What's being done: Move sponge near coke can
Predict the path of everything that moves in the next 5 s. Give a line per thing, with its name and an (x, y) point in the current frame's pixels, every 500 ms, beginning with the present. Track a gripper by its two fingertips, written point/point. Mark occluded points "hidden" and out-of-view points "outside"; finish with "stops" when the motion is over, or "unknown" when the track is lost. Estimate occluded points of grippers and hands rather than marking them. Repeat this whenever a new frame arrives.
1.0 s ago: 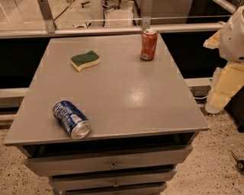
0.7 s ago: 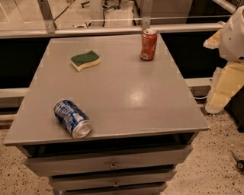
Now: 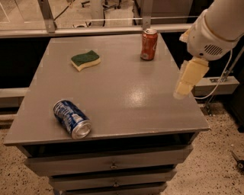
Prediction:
green and yellow sponge: (85, 61) (85, 61) (85, 61) (85, 61) (85, 61) (85, 61) (85, 61) (85, 61) (85, 61) (89, 60) (101, 56)
robot gripper: (178, 96)/(177, 91) (154, 81)/(154, 76) (144, 75)/(144, 70) (129, 69)/(129, 64) (111, 62)/(112, 58) (96, 62)/(98, 56) (86, 67)/(88, 57) (86, 69)/(87, 58) (85, 66)/(86, 58) (89, 65)/(91, 57) (102, 62)/(103, 55)

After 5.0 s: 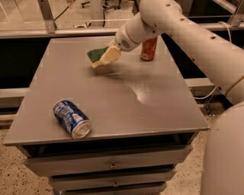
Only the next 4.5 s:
green and yellow sponge: (101, 56) (121, 62) (144, 65) (161, 66) (163, 64) (165, 62) (163, 60) (160, 59) stops
robot gripper: (102, 62)/(103, 55) (122, 67)/(123, 60) (144, 70)/(144, 63) (159, 71)/(158, 64) (161, 70)/(160, 62) (163, 68)/(162, 61) (161, 66)/(160, 59) (157, 65)/(157, 58) (152, 70)/(154, 57) (156, 72)/(159, 61)

